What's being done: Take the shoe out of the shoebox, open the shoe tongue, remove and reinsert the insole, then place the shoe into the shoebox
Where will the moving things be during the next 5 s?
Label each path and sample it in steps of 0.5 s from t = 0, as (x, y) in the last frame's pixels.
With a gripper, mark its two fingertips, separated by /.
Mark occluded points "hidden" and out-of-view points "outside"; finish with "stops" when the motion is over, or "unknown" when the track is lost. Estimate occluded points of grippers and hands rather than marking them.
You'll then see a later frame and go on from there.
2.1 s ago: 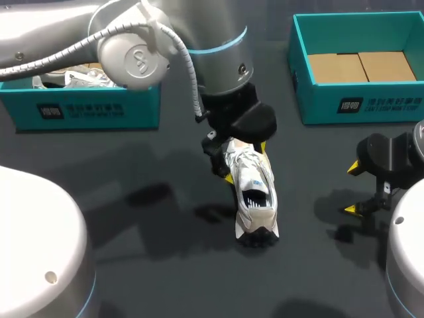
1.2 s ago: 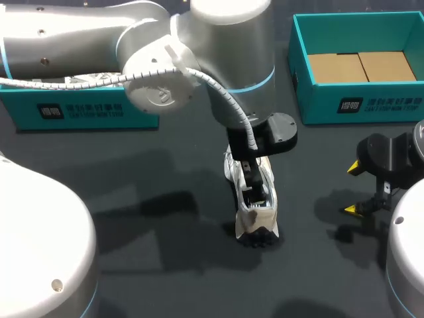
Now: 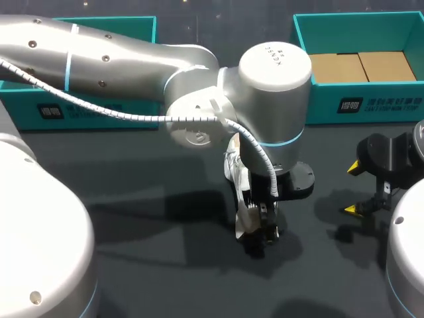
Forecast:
beige and white sneaker: (253, 190) (253, 190) (253, 190) (255, 188) (254, 178) (239, 136) (216, 91) (214, 76) (183, 37) (148, 19) (113, 9)
robot's left gripper: (261, 207)/(268, 240) (259, 217)/(263, 245) (260, 224)/(261, 245) (259, 233)/(260, 241) (261, 228)/(261, 234) (243, 181)/(243, 187) (214, 125)/(214, 130) (215, 119)/(215, 124) (174, 70)/(174, 74) (146, 55)/(146, 59) (98, 29)/(98, 32)

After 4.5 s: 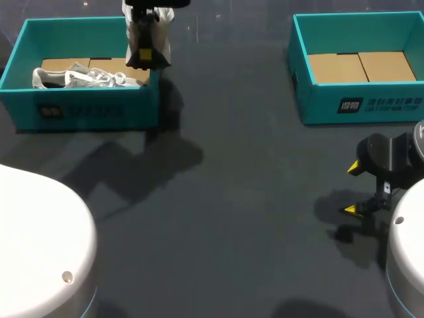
beige and white sneaker: (148, 19) (113, 9) (83, 1) (73, 1) (69, 3) (74, 5) (75, 8) (75, 10) (77, 15) (78, 21) (80, 30)
robot's left gripper: (146, 55)/(146, 59) (98, 29)/(98, 32) (82, 17)/(81, 21) (63, 9)/(62, 12) (33, 11)/(30, 14) (33, 17)/(27, 19) (23, 17)/(17, 18) (20, 15)/(14, 15) (20, 12)/(14, 12) (22, 23)/(16, 22) (26, 30)/(20, 29)

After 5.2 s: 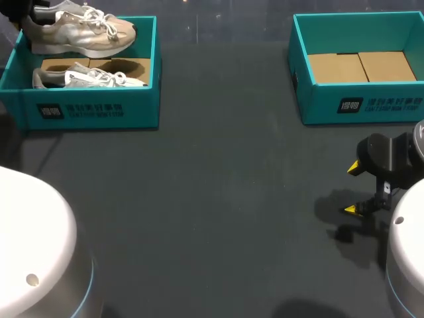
beige and white sneaker: (80, 33) (86, 42) (91, 48) (96, 54) (97, 57) stops
robot's left gripper: (26, 30)/(20, 29) (35, 39)/(29, 38) (43, 46)/(38, 45) (49, 52)/(43, 51) (50, 56)/(45, 55) (52, 58)/(44, 56) (57, 54)/(43, 52) (58, 37)/(29, 35) (47, 32)/(15, 28) (43, 38)/(9, 34) (43, 59)/(10, 53)

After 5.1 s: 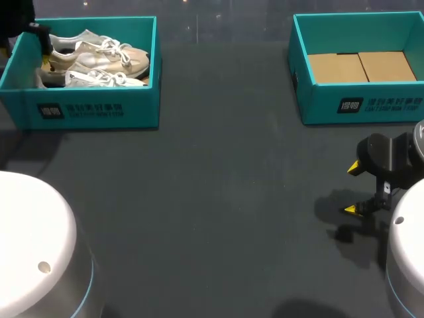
white sneaker with black logo: (89, 87) (89, 87) (89, 87) (89, 87) (89, 87) (89, 87) (89, 87) (86, 86) (81, 79) (75, 65) (70, 45)
robot's left gripper: (44, 63)/(10, 57) (47, 78)/(18, 74) (48, 84)/(24, 81) (47, 90)/(26, 88) (47, 94)/(31, 92) (44, 94)/(29, 91) (40, 95)/(33, 93) (34, 91)/(27, 90) (31, 84)/(23, 83) (23, 70)/(15, 70) (12, 45)/(3, 44)

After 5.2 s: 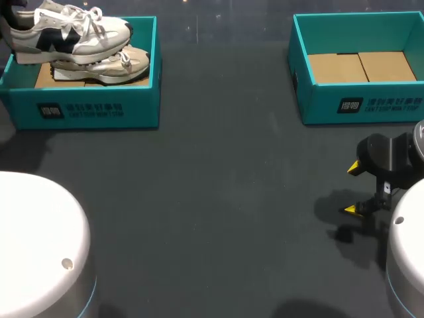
white sneaker with black logo: (69, 36) (68, 32) (76, 38) (81, 52) (109, 87) (149, 133) (167, 153) (192, 169) (214, 190) (234, 192) (244, 197)
robot's left gripper: (9, 38)/outside (8, 40)/outside (8, 32)/outside (11, 47)/(2, 46) (47, 86)/(38, 83) (78, 112)/(68, 109) (106, 142)/(96, 139) (121, 148)/(112, 145) (152, 178)/(143, 175) (170, 183)/(162, 180) (185, 191)/(177, 190)

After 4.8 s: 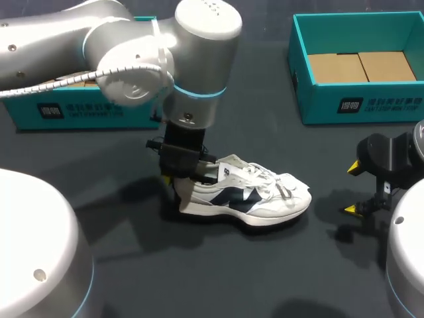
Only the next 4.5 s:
white sneaker with black logo: (240, 194) (250, 201) (253, 206) stops
robot's left gripper: (179, 186)/(171, 184) (190, 196)/(181, 195) (192, 201)/(184, 200) (193, 203)/(183, 200) (212, 200)/(175, 195) (192, 180)/(152, 186) (176, 169)/(138, 187) (163, 163)/(131, 187) (150, 162)/(124, 188) (143, 165)/(122, 195)

